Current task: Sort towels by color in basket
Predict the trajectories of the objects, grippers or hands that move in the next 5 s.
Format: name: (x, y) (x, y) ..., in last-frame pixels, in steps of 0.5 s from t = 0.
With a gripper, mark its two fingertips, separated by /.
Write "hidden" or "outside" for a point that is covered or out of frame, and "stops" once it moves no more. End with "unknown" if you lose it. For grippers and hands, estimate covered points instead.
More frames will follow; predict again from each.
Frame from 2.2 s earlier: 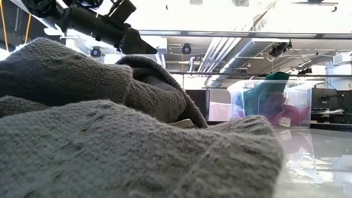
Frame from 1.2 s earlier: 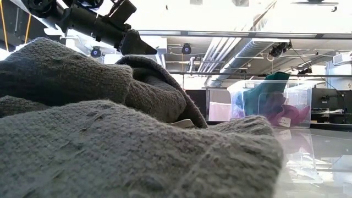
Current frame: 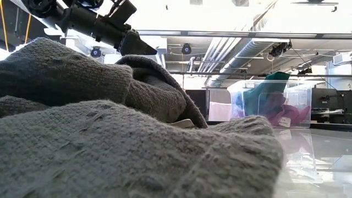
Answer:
dark gray towel: hidden hidden hidden hidden hidden hidden hidden hidden (195, 113) (225, 102) (248, 34)
robot's left gripper: (153, 51)/(155, 53) (153, 51)/(155, 53) (153, 51)/(155, 53) (154, 51)/(155, 53) (151, 53)/(151, 56) (120, 56)/(118, 57) (107, 69)/(106, 69) (108, 66)/(109, 67) (107, 67)/(108, 68) (107, 64)/(108, 65) (114, 56)/(115, 56)
robot's right gripper: outside outside outside outside (301, 21)/(302, 22) (172, 71)/(176, 76) (118, 92)/(120, 93) (116, 122)/(117, 122) (161, 118)/(161, 118) (210, 91)/(211, 91) (248, 17)/(249, 17)

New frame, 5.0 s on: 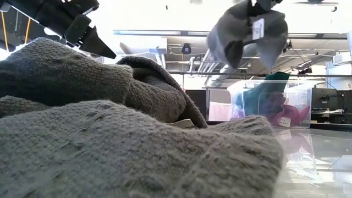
dark gray towel: (248, 34) (264, 67) (268, 82) (270, 91) (270, 92) (270, 95) (270, 92) (268, 81) (271, 84) (274, 88) (275, 91)
robot's left gripper: (114, 56)/(115, 56) (116, 55)/(117, 56) (116, 56)/(118, 56) (116, 56)/(118, 56) (120, 52)/(121, 53) stops
robot's right gripper: (248, 17)/(249, 17) (258, 53)/(258, 52) (266, 92)/(266, 92) (274, 78)/(278, 76) (250, 73)/(252, 73) (261, 97)/(261, 97) (262, 88)/(262, 88) (242, 51)/(242, 51) (260, 68)/(261, 67) (263, 81)/(269, 79) (263, 80)/(265, 79)

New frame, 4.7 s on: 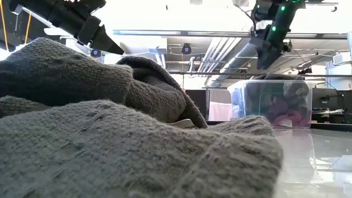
gray woven towel: (121, 132) (121, 132) (121, 132) (121, 132) (121, 132) (121, 132) (122, 132) (144, 125) (163, 118) stops
robot's left gripper: (121, 52)/(123, 53) (121, 52)/(123, 53) (121, 52)/(123, 53) (124, 47)/(126, 48) (132, 10)/(131, 7) (81, 20)/(77, 16) (28, 95)/(28, 95) (96, 135)/(96, 135) (137, 98)/(137, 98) (128, 87)/(128, 87) (117, 101)/(117, 101)
robot's right gripper: (258, 70)/(264, 70) (268, 95)/(268, 95) (266, 91)/(268, 91) (236, 52)/(241, 56) (206, 46)/(208, 52) (189, 72)/(191, 77) (187, 71)/(190, 76) (188, 75)/(191, 79) (178, 65)/(181, 70) (149, 97)/(158, 97) (148, 138)/(157, 136)

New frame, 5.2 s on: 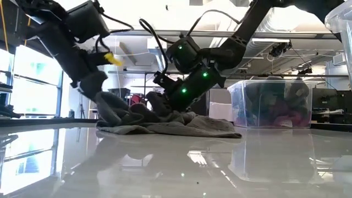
gray woven towel: (161, 118) (215, 102) (263, 51) (271, 24) (272, 24) (270, 57) (277, 73) (278, 82) stops
robot's left gripper: (107, 105)/(107, 105) (102, 103)/(102, 103) (115, 95)/(115, 95) (126, 87)/(126, 87) (128, 85)/(128, 85) stops
robot's right gripper: (153, 139)/(156, 138) (205, 73)/(206, 72) (269, 1)/(270, 0) outside outside (264, 19)/(265, 19) (262, 79)/(263, 79) (262, 94)/(266, 94) (265, 59)/(272, 60) (291, 76)/(298, 76) (286, 97)/(295, 95)

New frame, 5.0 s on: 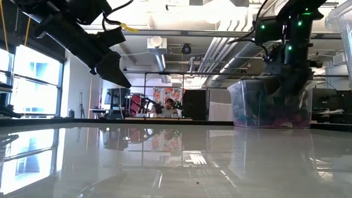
gray woven towel: (278, 85) (281, 85) (277, 80) (276, 89) (273, 84) stops
robot's left gripper: (129, 86)/(129, 86) (129, 86)/(129, 86) (129, 85)/(129, 85) (130, 85)/(130, 85) (129, 85)/(129, 85) (129, 85)/(129, 85) (129, 85)/(129, 85) (144, 71)/(144, 71) (143, 36)/(143, 36) (140, 37)/(140, 37) (135, 21)/(135, 21)
robot's right gripper: (286, 97)/(295, 95) (278, 86)/(286, 84) (267, 70)/(276, 69) (266, 93)/(273, 93) (263, 76)/(269, 77) (267, 83)/(273, 82) (262, 84)/(268, 83) (259, 56)/(264, 57) (267, 20)/(261, 28) (310, 3)/(296, 14) (331, 6)/(311, 18)

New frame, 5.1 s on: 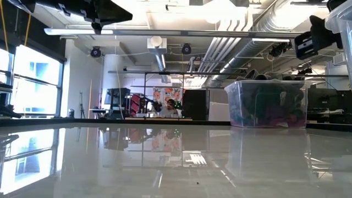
robot's left gripper: (133, 18)/(133, 18) (126, 9)/(126, 9) (108, 17)/(108, 17) (90, 22)/(90, 22) (84, 29)/(84, 29) (83, 50)/(83, 50) stops
robot's right gripper: (335, 6)/(314, 18) (295, 39)/(286, 45) (288, 55)/(288, 56) (288, 56)/(288, 56) (288, 56)/(288, 56) (288, 56)/(288, 56) (288, 56)/(288, 56) (285, 37)/(284, 38) (282, 47)/(281, 47) stops

